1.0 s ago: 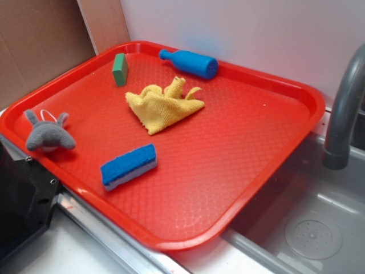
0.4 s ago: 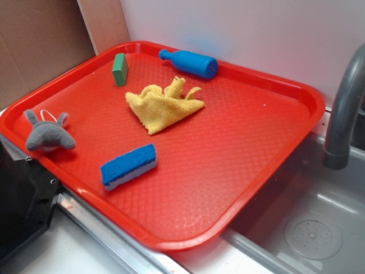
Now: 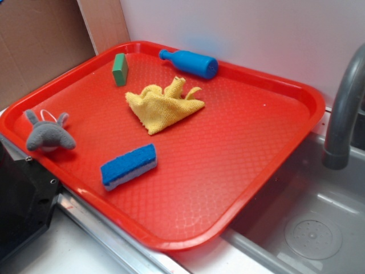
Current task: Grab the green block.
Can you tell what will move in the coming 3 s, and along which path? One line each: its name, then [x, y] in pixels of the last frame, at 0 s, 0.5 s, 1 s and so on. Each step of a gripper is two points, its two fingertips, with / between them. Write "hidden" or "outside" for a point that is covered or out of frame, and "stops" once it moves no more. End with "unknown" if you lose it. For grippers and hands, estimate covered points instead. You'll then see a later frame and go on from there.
green block: [120, 70] [120, 70] [120, 70] [120, 70] [120, 60] [117, 36] [106, 23]
robot's right gripper: [1, 5]/outside [43, 31]/[88, 20] [79, 49]/[118, 40] [103, 68]/[136, 62] [109, 69]/[127, 66] [114, 38]/[133, 37] [117, 25]/[135, 28]

